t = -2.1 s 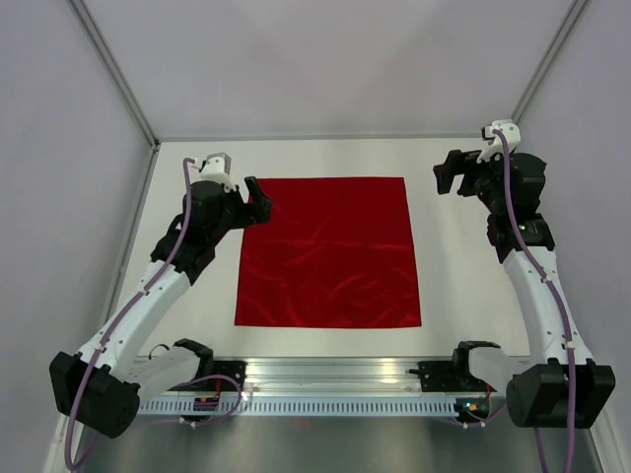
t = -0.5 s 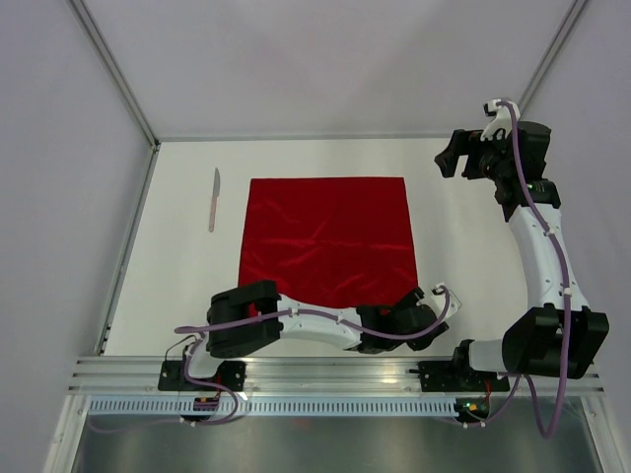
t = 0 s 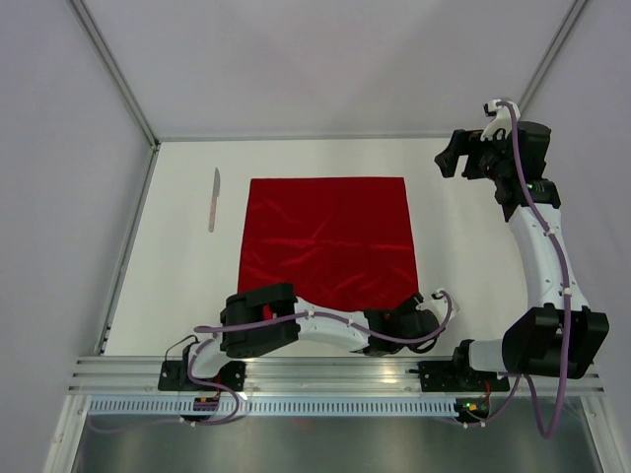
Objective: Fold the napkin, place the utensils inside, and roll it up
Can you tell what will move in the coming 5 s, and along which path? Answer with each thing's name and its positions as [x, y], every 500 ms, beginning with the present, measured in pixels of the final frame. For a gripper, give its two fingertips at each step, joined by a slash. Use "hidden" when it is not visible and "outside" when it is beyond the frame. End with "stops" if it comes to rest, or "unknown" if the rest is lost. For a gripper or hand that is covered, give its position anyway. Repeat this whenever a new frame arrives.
red cloth napkin: [328, 253] [328, 253] [328, 253] [330, 255] [337, 259] [331, 254] [323, 247] [312, 239] [309, 236] [308, 234] [306, 232]
robot's left gripper: [410, 312]/[422, 329] [415, 317]/[420, 323] [418, 321]/[418, 321] [420, 323]/[420, 323] [430, 323]/[430, 323] [418, 277]/[418, 277] [354, 215]/[354, 215] [310, 189]/[310, 189] [298, 188]/[298, 188] [286, 185]/[286, 185] [284, 181]/[284, 181]
robot's right gripper: [438, 157]/[470, 154] [438, 158]/[469, 155] [437, 160]/[469, 157] [437, 160]/[468, 157] [436, 160]/[468, 157] [436, 161]/[468, 157] [435, 163]/[465, 159] [431, 167]/[460, 163] stops

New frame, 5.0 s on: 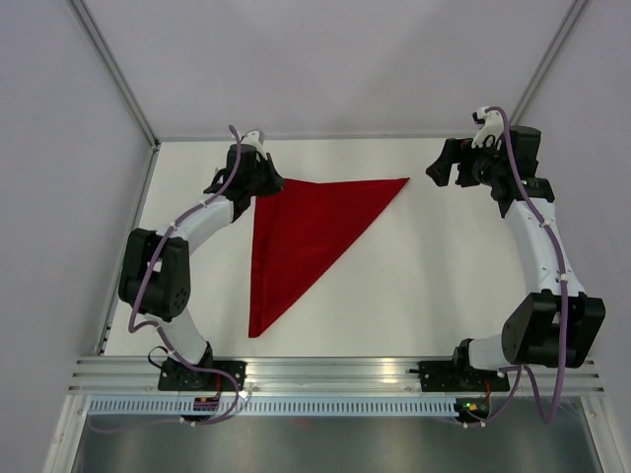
robot's left gripper: [284, 181]/[284, 181] [279, 177]/[279, 177] [278, 175]/[278, 175] [275, 173]/[275, 173] [275, 172]/[275, 172] [273, 174]/[273, 174] [273, 178]/[273, 178] [254, 180]/[267, 176] [205, 193]/[217, 187] [207, 208]/[220, 202] [206, 213]/[216, 208]

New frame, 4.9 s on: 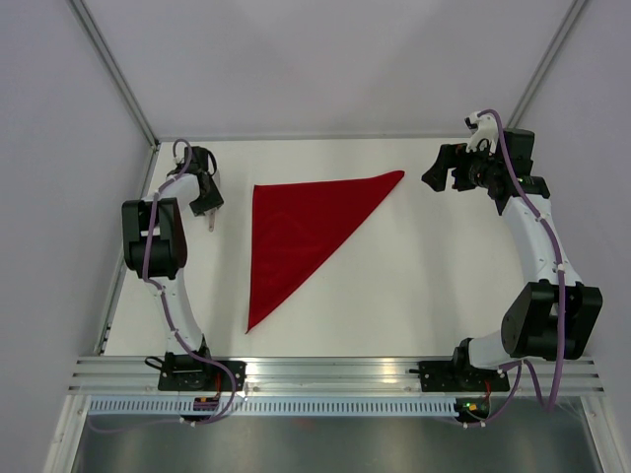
silver table knife: [214, 199] [209, 200] [210, 200] [231, 188] [303, 200] [332, 224] [334, 232] [332, 237] stops
robot's left gripper: [205, 213]/[216, 208] [211, 212]/[213, 211] [213, 211]/[213, 211] [226, 199]/[226, 199] [306, 212]/[306, 212] [326, 240]/[326, 240] [324, 245]/[324, 245] [324, 248]/[324, 248] stops

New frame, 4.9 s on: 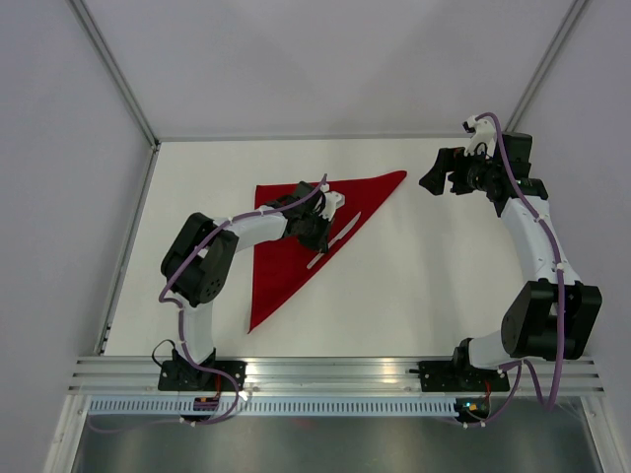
red cloth napkin: [304, 229] [304, 229] [304, 229] [304, 229] [304, 229] [304, 229] [304, 229] [303, 228] [301, 229] [297, 233] [292, 238]
robot's left gripper: [326, 250]/[326, 250] [325, 250]/[327, 251] [324, 249]/[329, 252] [326, 213]/[336, 219] [317, 211]/[329, 216] [314, 210]/[326, 215] [313, 209]/[325, 215] [312, 209]/[324, 214] [278, 186]/[293, 185] [247, 192]/[263, 189] [241, 206]/[257, 203]
robot's right gripper: [422, 181]/[448, 177] [422, 181]/[448, 177] [421, 181]/[447, 178] [403, 182]/[422, 190] [396, 173]/[411, 183] [397, 169]/[406, 178] [399, 173]/[403, 176] [397, 163]/[397, 164] [358, 163]/[358, 162] [314, 223]/[315, 223] [304, 248]/[304, 248]

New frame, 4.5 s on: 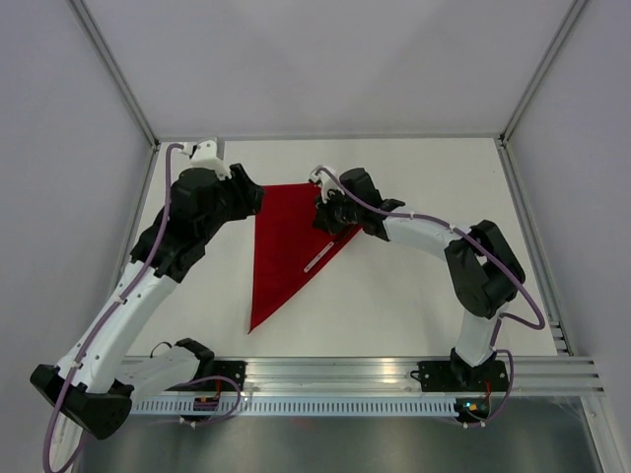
red cloth napkin: [297, 233] [292, 238] [287, 244] stops
silver table knife: [332, 243] [326, 249] [319, 255] [318, 257] [316, 258] [315, 258] [315, 258] hidden [315, 258] stops
robot's left gripper: [247, 192]/[263, 189] [241, 206]/[257, 203] [243, 211]/[259, 208] [246, 244]/[246, 244] [250, 263]/[250, 263] [254, 260]/[254, 260] [234, 196]/[243, 191] [216, 184]/[228, 178] [208, 191]/[220, 184] [209, 195]/[221, 189] [209, 197]/[221, 190]
robot's right gripper: [314, 223]/[315, 223] [304, 248]/[304, 248] [304, 258]/[305, 258] [302, 260]/[302, 260] [299, 265]/[301, 261] [294, 272]/[300, 260] [278, 283]/[283, 269] [253, 332]/[251, 309] [236, 340]/[232, 318] [226, 338]/[222, 317] [223, 331]/[221, 322]

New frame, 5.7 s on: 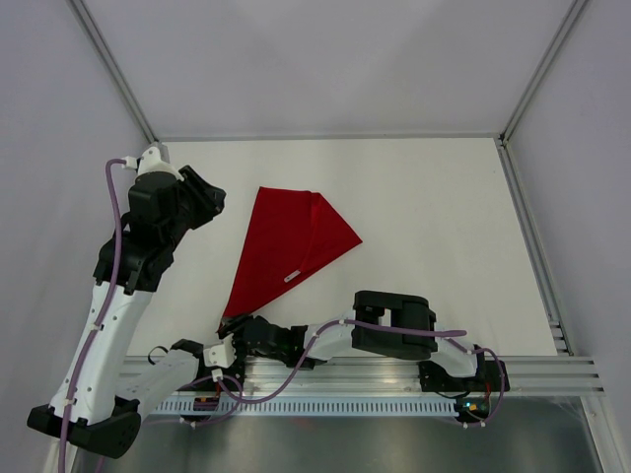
red cloth napkin: [287, 245] [287, 245] [287, 245] [287, 245] [287, 245] [287, 245] [289, 243] [295, 238] [297, 235] [301, 232] [303, 229]
robot's left gripper: [210, 198]/[222, 191] [210, 198]/[222, 191] [210, 199]/[223, 192] [210, 199]/[223, 191] [211, 200]/[223, 193] [212, 199]/[225, 192] [212, 197]/[225, 190] [214, 194]/[227, 187] [223, 191]/[236, 184] [237, 190]/[250, 184] [252, 196]/[263, 191]
robot's right gripper: [223, 333]/[221, 319] [220, 333]/[218, 321] [218, 333]/[217, 320] [225, 337]/[222, 325] [230, 322]/[228, 310] [229, 321]/[228, 316] [231, 314]/[231, 314] [230, 284]/[230, 284] [253, 258]/[253, 258] [289, 234]/[289, 234] [310, 226]/[310, 226]

